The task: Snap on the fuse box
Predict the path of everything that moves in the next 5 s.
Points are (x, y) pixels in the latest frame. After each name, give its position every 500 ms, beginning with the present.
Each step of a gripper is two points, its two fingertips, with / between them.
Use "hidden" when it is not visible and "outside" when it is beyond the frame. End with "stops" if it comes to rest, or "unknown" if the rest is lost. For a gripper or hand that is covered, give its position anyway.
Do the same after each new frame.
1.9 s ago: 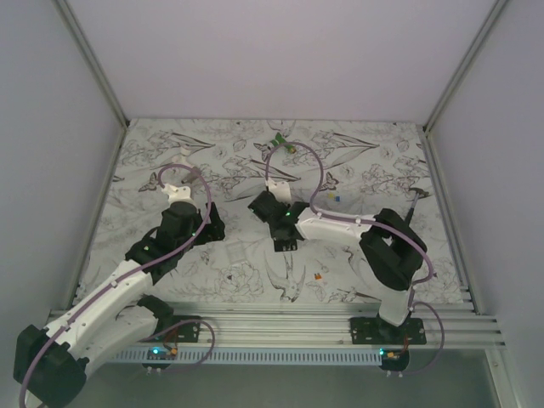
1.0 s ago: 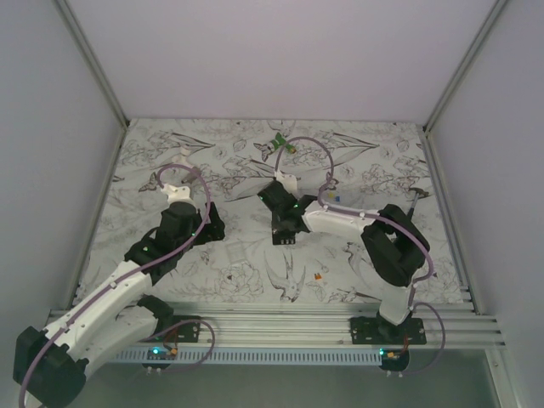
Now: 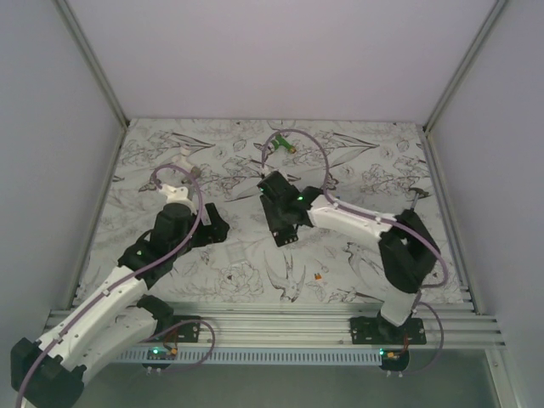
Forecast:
orange fuse: (318, 276) (318, 276) (318, 276) hidden hidden hidden hidden hidden hidden hidden (253, 213)
robot's left gripper: (200, 229)/(227, 225) (207, 232)/(234, 228) (212, 233)/(238, 229) (212, 234)/(239, 230) (216, 235)/(241, 230) (239, 236)/(258, 230) (260, 233)/(268, 230) (267, 231)/(270, 229) (269, 229)/(270, 228) (264, 221)/(265, 221) (252, 209)/(252, 209)
robot's right gripper: (272, 224)/(283, 220) (304, 259)/(317, 255) (311, 277)/(323, 274) (312, 280)/(321, 277) (312, 276)/(317, 275) (288, 250)/(292, 247) (271, 236)/(274, 233) (268, 234)/(271, 231) (266, 234)/(269, 231) (263, 232)/(273, 222) (263, 215)/(269, 210)

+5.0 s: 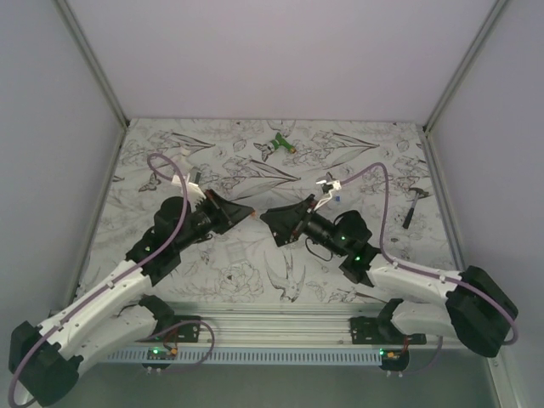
orange fuse: (253, 213) (254, 210) (255, 207) (262, 214) (268, 221) hidden hidden hidden hidden hidden hidden
robot's left gripper: (252, 208)/(252, 208) (252, 206)/(253, 205) (253, 204)/(254, 203) (251, 207)/(253, 205) (230, 211)/(242, 204) (206, 228)/(232, 223) (196, 231)/(224, 226) stops
robot's right gripper: (261, 215)/(267, 210) (252, 214)/(255, 211) (253, 210)/(253, 209) (256, 212)/(256, 212) (270, 224)/(270, 224) (291, 231)/(291, 231) (295, 234)/(295, 234) (294, 232)/(294, 232) stops

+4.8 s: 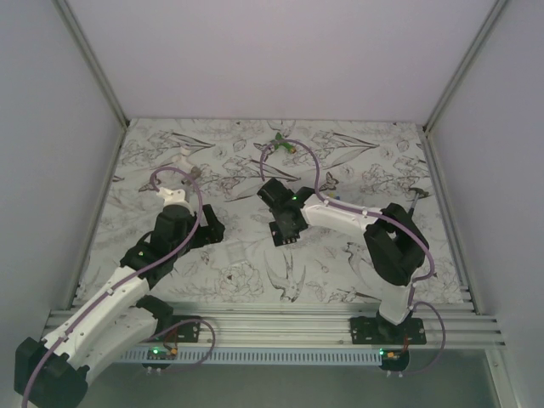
robot's right gripper: (289, 234)/(296, 231) (292, 232)/(294, 230) (293, 232)/(293, 232) (293, 232)/(293, 232) (292, 231)/(292, 231) (292, 228)/(292, 228) (292, 231)/(292, 231) (290, 231)/(290, 231) (288, 231)/(288, 231) (285, 230)/(285, 230) (284, 228)/(284, 228)

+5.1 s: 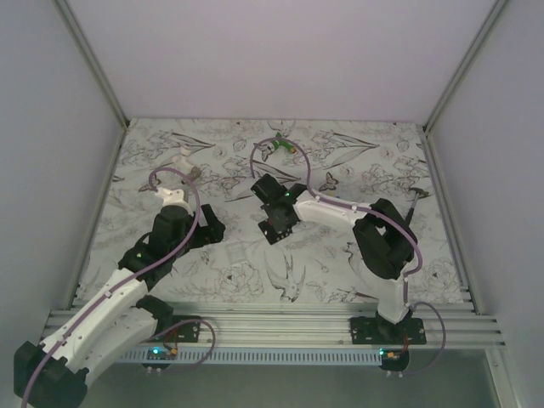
black fuse box: (275, 229) (276, 235) (276, 235) (275, 234) (281, 240) (287, 247) stops
robot's right gripper: (284, 229)/(284, 229) (286, 242)/(294, 238) (285, 231)/(290, 229) (285, 231)/(285, 231) (296, 242)/(296, 242) (298, 246)/(298, 246) (299, 247)/(299, 247) (295, 246)/(300, 244) (303, 214)/(315, 211) (326, 191)/(335, 190) (328, 193)/(331, 193)

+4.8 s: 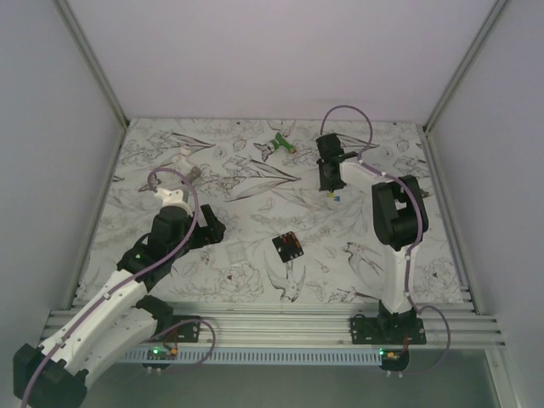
yellow fuse: (331, 195) (331, 216) (337, 233) hidden hidden hidden (337, 238) stops
robot's right gripper: (327, 189)/(332, 189) (328, 211)/(330, 210) (334, 233)/(339, 232) (336, 242)/(346, 240) (346, 243)/(360, 242) (344, 239)/(358, 238) (338, 231)/(352, 231) (331, 233)/(347, 233) (335, 239)/(351, 239) (334, 237)/(348, 238) (331, 234)/(342, 236)

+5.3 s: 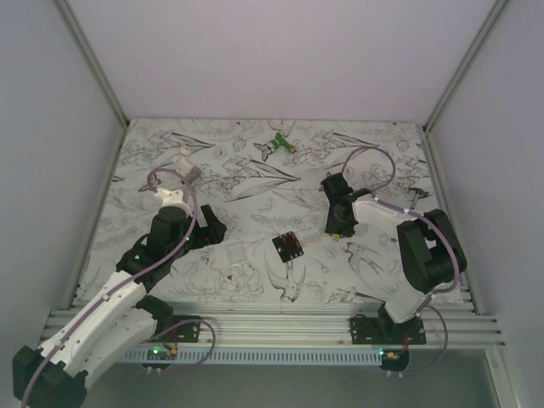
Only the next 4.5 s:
yellow fuse: (337, 236) (337, 236) hidden hidden hidden hidden (266, 214) (270, 227) (274, 237) (275, 236)
robot's left gripper: (197, 231)/(224, 226) (200, 231)/(227, 226) (229, 231)/(252, 229) (261, 218)/(279, 220) (274, 213)/(282, 214) (278, 213)/(279, 213) (265, 212)/(266, 212) (272, 235)/(272, 236) (274, 241)/(274, 241) (274, 239)/(274, 241)
robot's right gripper: (332, 234)/(340, 236) (332, 234)/(337, 235) (306, 213)/(310, 214) (284, 204)/(288, 205) (279, 205)/(283, 206) (277, 206)/(281, 207) (279, 204)/(289, 202) (278, 228)/(282, 217) (275, 239)/(276, 232) (276, 236)/(276, 236)

